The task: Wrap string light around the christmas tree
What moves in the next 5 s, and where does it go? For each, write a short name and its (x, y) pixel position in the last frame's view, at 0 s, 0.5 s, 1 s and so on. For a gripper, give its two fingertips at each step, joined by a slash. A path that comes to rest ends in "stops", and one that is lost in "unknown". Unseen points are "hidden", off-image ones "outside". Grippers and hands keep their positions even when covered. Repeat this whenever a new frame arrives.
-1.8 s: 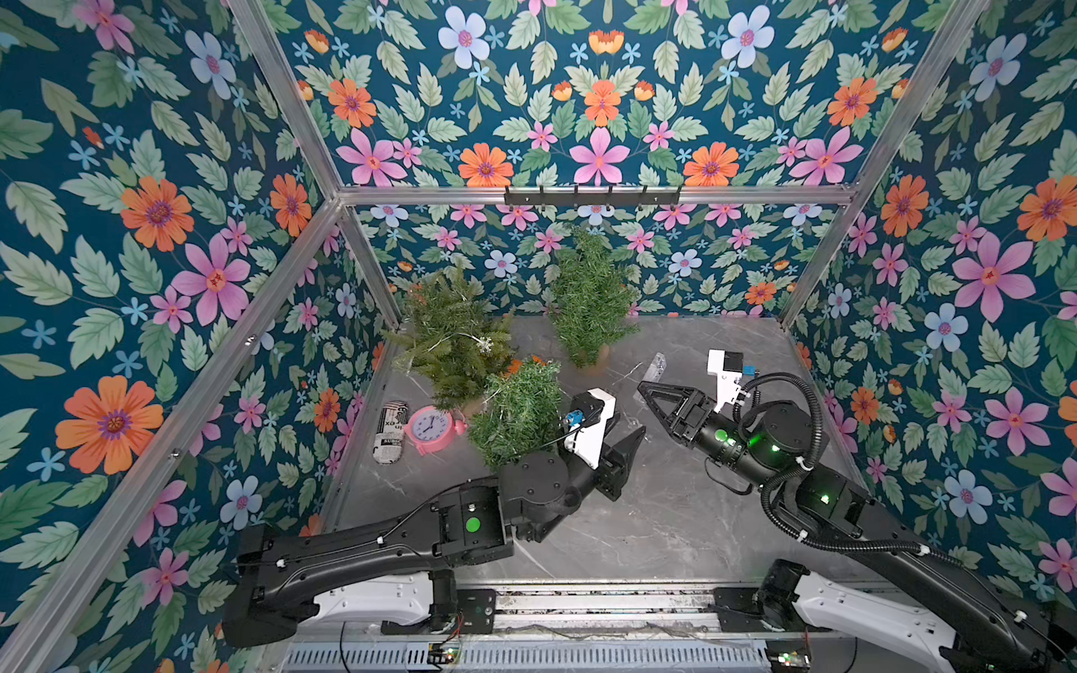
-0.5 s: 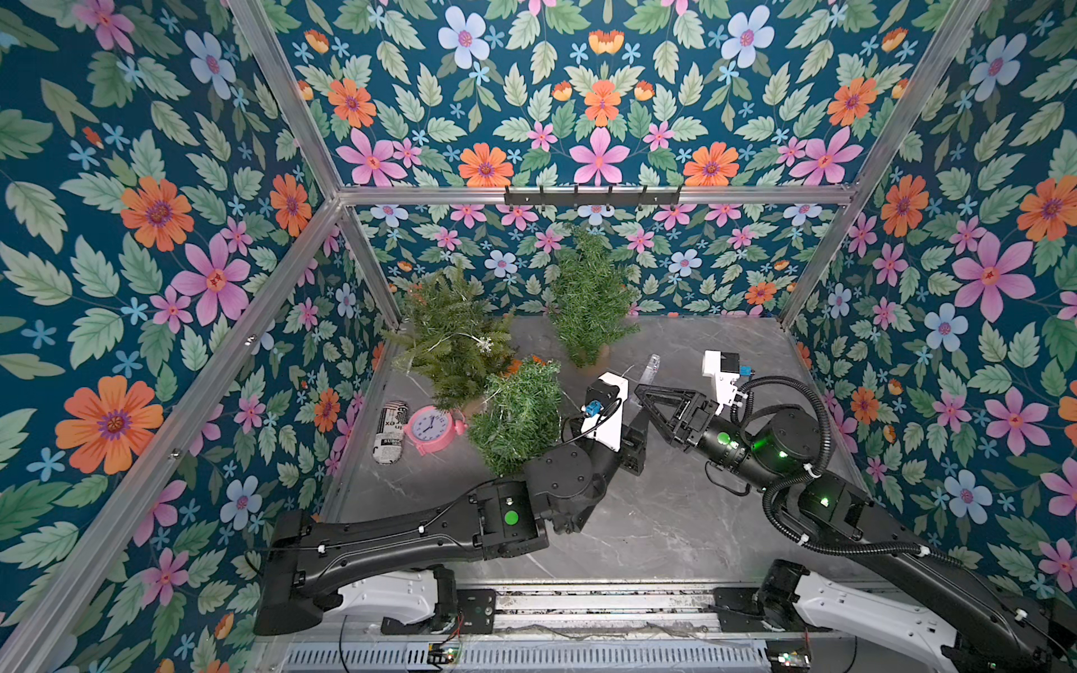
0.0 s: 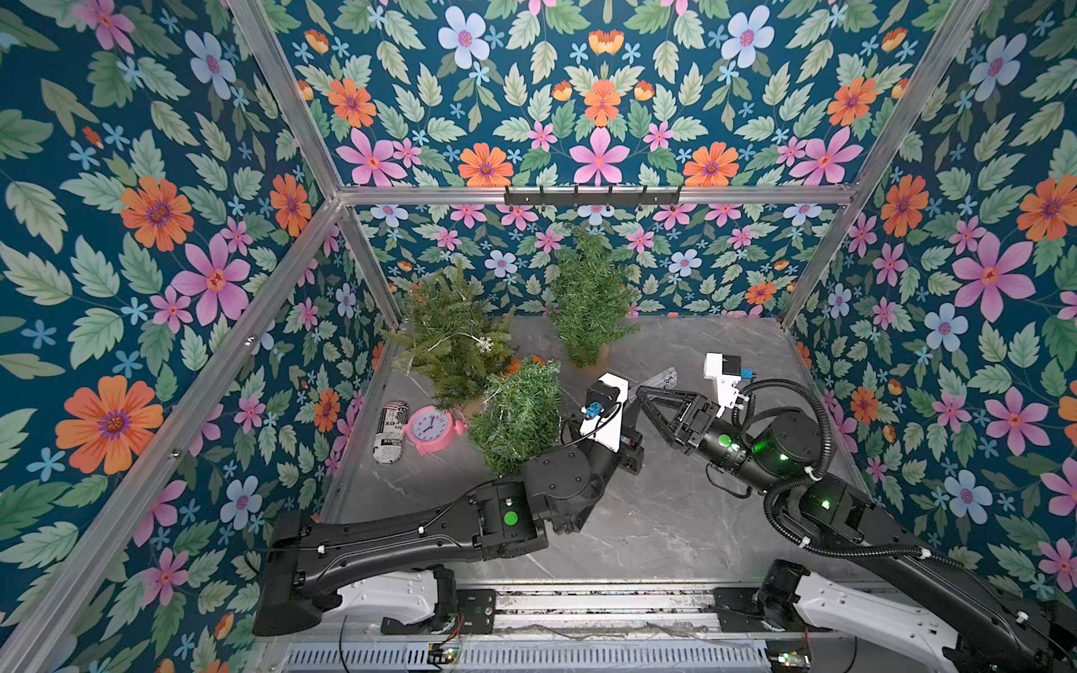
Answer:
clear battery box of string light: (658, 382) (641, 374) (634, 361) (632, 352) (616, 349) (568, 352) (501, 359) (439, 362) (395, 356) (360, 343) (367, 318)
robot's left gripper: (634, 391)/(639, 393) (624, 384)/(632, 386) (616, 370)/(625, 373) (620, 356)/(628, 359) (601, 355)/(609, 358) (563, 360)/(569, 364) (496, 367)/(501, 370) (449, 376)/(454, 378) (395, 371)/(399, 372) (366, 358)/(370, 357) (369, 334)/(377, 332)
robot's right gripper: (637, 391)/(638, 399) (636, 389)/(639, 401) (651, 421)/(669, 410) (626, 445)/(653, 423) (611, 434)/(642, 416) (594, 418)/(623, 403) (603, 405)/(607, 402) (572, 444)/(572, 444) (520, 483)/(521, 480) (469, 496)/(471, 486) (459, 495)/(477, 446)

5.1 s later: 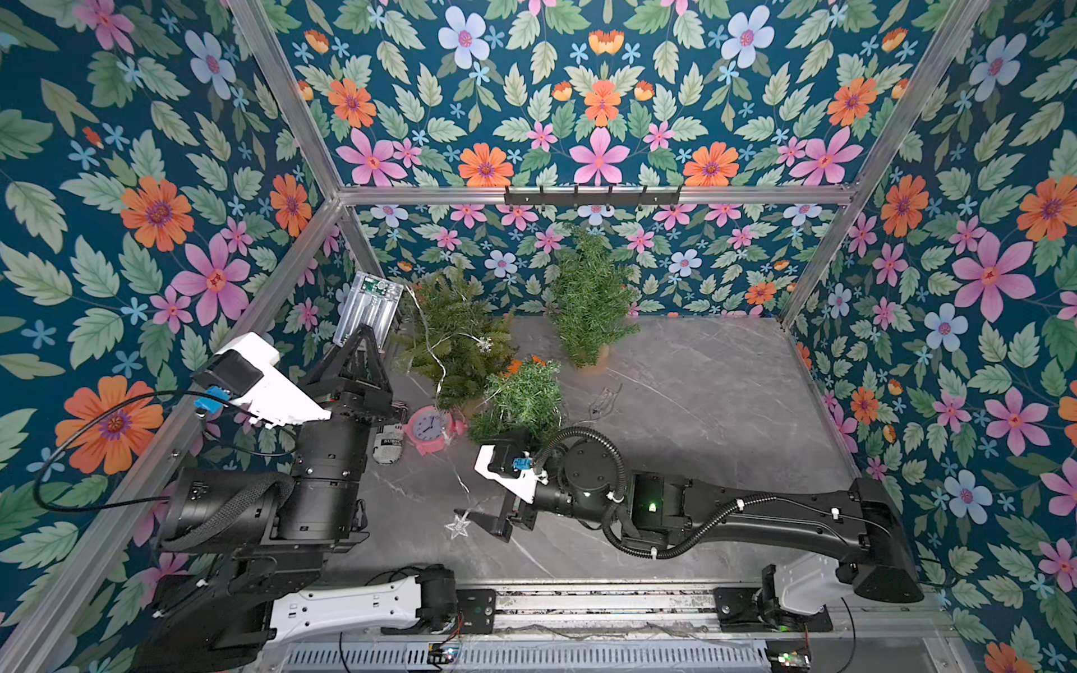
clear battery box of string light: (369, 313) (384, 311) (425, 309) (441, 261) (487, 225) (541, 231) (575, 253) (597, 275) (619, 296) (619, 320) (605, 354)
robot's left gripper: (369, 330)/(377, 327) (384, 329)/(393, 326) (415, 330)/(425, 328) (434, 266)/(444, 264) (472, 235)/(480, 233) (535, 243)/(542, 243) (578, 253)/(585, 254) (610, 272)/(617, 274) (620, 297)/(627, 300) (601, 323)/(609, 326) (598, 356)/(605, 360)
robot's right gripper: (457, 506)/(479, 443) (486, 484)/(512, 437) (515, 534)/(532, 471) (536, 519)/(557, 456) (566, 510)/(590, 452) (580, 478)/(616, 433) (593, 459)/(632, 424) (596, 459)/(635, 426) (594, 460)/(634, 427) stops

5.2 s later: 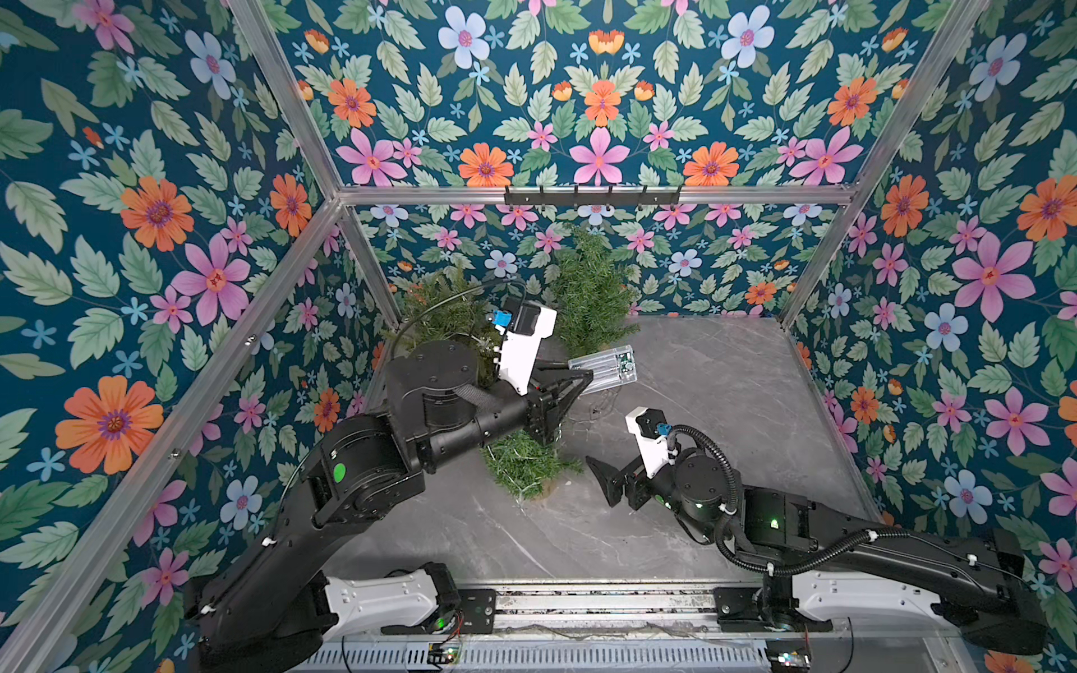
clear battery box of string light: (601, 370) (565, 419) (516, 432) (467, 429) (444, 437) (426, 447) (442, 460) (451, 465) (452, 466) (459, 465) (462, 461)
robot's left gripper: (588, 373)/(594, 377) (555, 421)/(561, 425) (510, 436)/(516, 439) (460, 436)/(467, 437) (436, 447)/(442, 447) (419, 466)/(425, 464) (435, 474)/(441, 472) (448, 478)/(453, 475) (443, 480)/(449, 477) (456, 477)/(464, 473) (444, 480)/(465, 470)

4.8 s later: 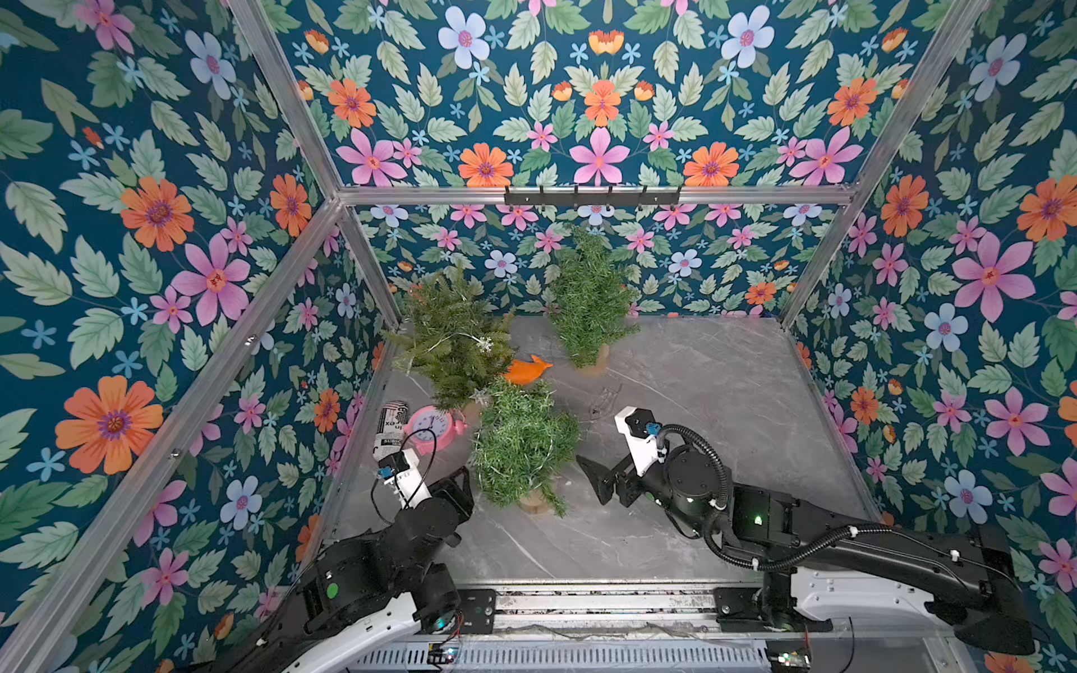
small light green christmas tree: (523, 444) (525, 444) (525, 444) (523, 444) (522, 444) (521, 444) (519, 444) (522, 433) (552, 407) (629, 398) (678, 389)
robot's left gripper: (450, 480)/(468, 471) (438, 473)/(461, 463) (454, 445)/(478, 440) (443, 444)/(468, 438) (435, 446)/(462, 439) (435, 446)/(461, 439) (435, 445)/(460, 438) (446, 433)/(471, 427) (513, 413)/(535, 420) (582, 399)/(603, 416) (603, 390)/(623, 406)
robot's right gripper: (578, 458)/(616, 426) (578, 455)/(617, 422) (594, 429)/(633, 378) (519, 426)/(552, 357) (485, 409)/(521, 355) (491, 392)/(507, 370) (500, 373)/(500, 373) (504, 338)/(504, 338) (550, 310)/(550, 310) (663, 304)/(663, 304) (742, 294)/(742, 294)

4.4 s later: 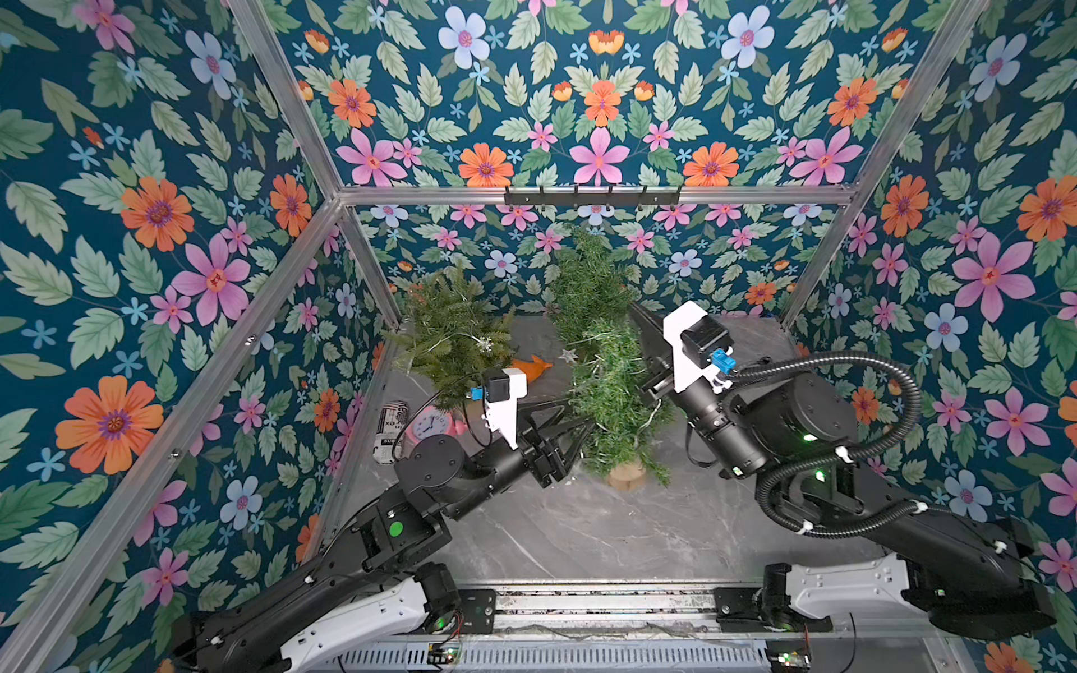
small light green christmas tree: (616, 400) (665, 391) (714, 382) (753, 371) (749, 347) (744, 339) stops
robot's left gripper: (573, 402)/(594, 418) (603, 391)/(623, 408) (569, 385)/(594, 391) (544, 401)/(570, 402) (542, 409)/(568, 409) (541, 411)/(566, 409) (545, 406)/(572, 404) (506, 369)/(548, 372) stops
robot's right gripper: (629, 304)/(629, 304) (727, 300)/(727, 300) (776, 278)/(777, 278) (808, 256)/(808, 256) (812, 226)/(812, 226) (796, 247)/(796, 247) (776, 246)/(800, 249) (786, 233)/(842, 239) (762, 229)/(804, 229) (640, 248)/(678, 240) (591, 262)/(627, 254)

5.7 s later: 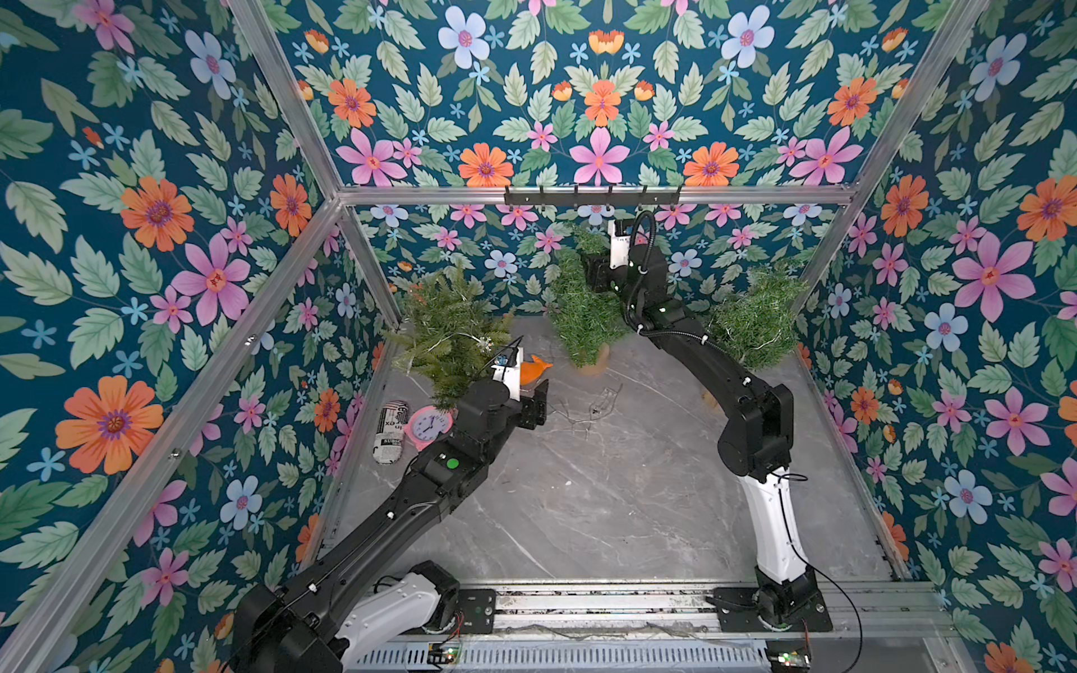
bushy green christmas tree: (589, 303) (587, 294) (623, 341) (658, 388) (686, 430) (682, 453) stops
robot's left gripper: (511, 375)/(547, 382) (510, 375)/(546, 381) (504, 374)/(541, 379) (510, 375)/(542, 382) (567, 368)/(595, 376) (586, 375)/(614, 382) (595, 370)/(626, 377) (587, 379)/(615, 389) (587, 394)/(611, 404) stops
robot's right gripper: (583, 253)/(605, 250) (598, 234)/(602, 234) (598, 231)/(604, 229) (663, 313)/(669, 311) (704, 384)/(709, 381) (686, 410)/(691, 406) (684, 419)/(716, 390) (714, 429)/(751, 391) (738, 443)/(775, 404) stops

